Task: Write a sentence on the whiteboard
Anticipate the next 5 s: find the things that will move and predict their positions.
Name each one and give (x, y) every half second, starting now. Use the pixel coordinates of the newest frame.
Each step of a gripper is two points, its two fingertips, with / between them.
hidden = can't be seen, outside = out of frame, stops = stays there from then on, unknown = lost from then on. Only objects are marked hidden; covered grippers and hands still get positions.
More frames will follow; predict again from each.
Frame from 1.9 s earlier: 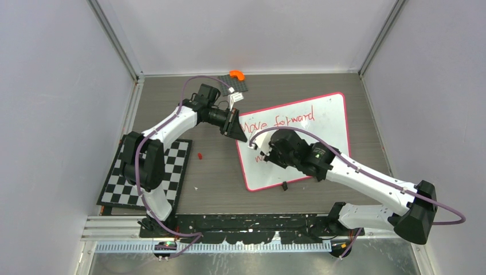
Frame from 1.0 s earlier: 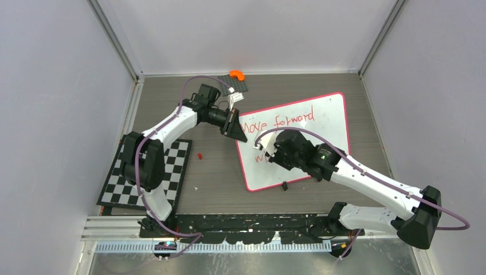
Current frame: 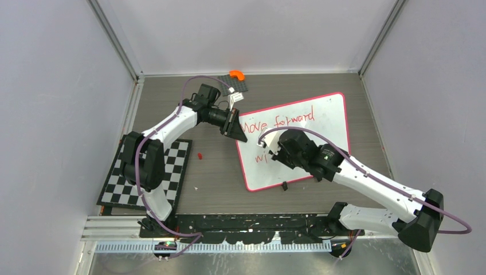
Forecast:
robot's right gripper: (282, 155)/(284, 152) (278, 153)/(280, 150) (278, 155)/(279, 152) (281, 163)/(283, 161) (284, 154)/(285, 152) (285, 145)/(286, 143) (285, 154)/(286, 152) (286, 166)/(287, 163) (285, 157)/(286, 155) (286, 152)/(288, 150) (289, 157)/(290, 155)

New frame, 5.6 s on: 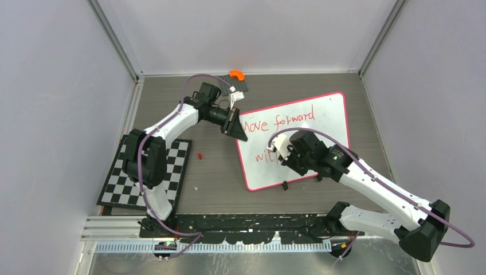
red marker pen: (285, 161) (294, 153) (300, 156) (304, 155) (305, 149) (306, 145) (306, 142) (305, 149) (304, 158) stops
robot's right gripper: (291, 165)/(292, 163) (296, 154)/(297, 153) (298, 157)/(300, 156) (305, 155)/(307, 153) (306, 151)/(308, 150) (305, 146)/(307, 145) (305, 144)/(307, 143) (303, 150)/(305, 149) (304, 162)/(306, 161) (301, 162)/(302, 161) (301, 156)/(302, 155)

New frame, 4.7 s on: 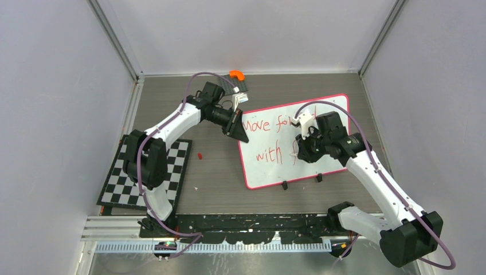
red marker pen: (301, 155) (304, 154) (308, 152) (310, 150) (309, 150) (307, 152) (310, 155) (310, 152) (311, 151) (310, 153) (312, 155)
robot's right gripper: (300, 156)/(301, 155) (304, 156)/(306, 154) (307, 154)/(309, 153) (310, 151)/(312, 150) (309, 151)/(311, 150) (306, 153)/(308, 152) (309, 157)/(311, 155) (310, 153)/(312, 152) (310, 151)/(312, 150) (309, 154)/(312, 153) (312, 157)/(314, 156)

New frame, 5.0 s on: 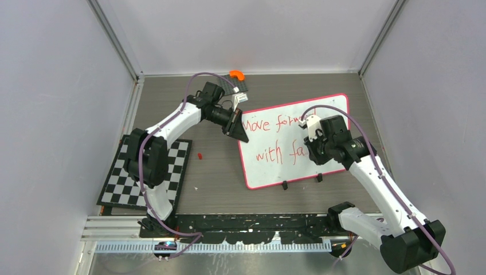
red marker pen: (312, 156) (314, 153) (314, 151) (314, 149) (314, 150) (314, 149) (313, 145) (315, 146) (317, 149) stops
robot's right gripper: (312, 157)/(314, 156) (312, 155)/(315, 153) (313, 153)/(316, 152) (312, 149)/(314, 148) (312, 151)/(315, 150) (313, 154)/(315, 153) (311, 146)/(313, 145) (314, 148)/(316, 147) (316, 152)/(318, 151) (315, 151)/(317, 150) (320, 149)/(322, 148)

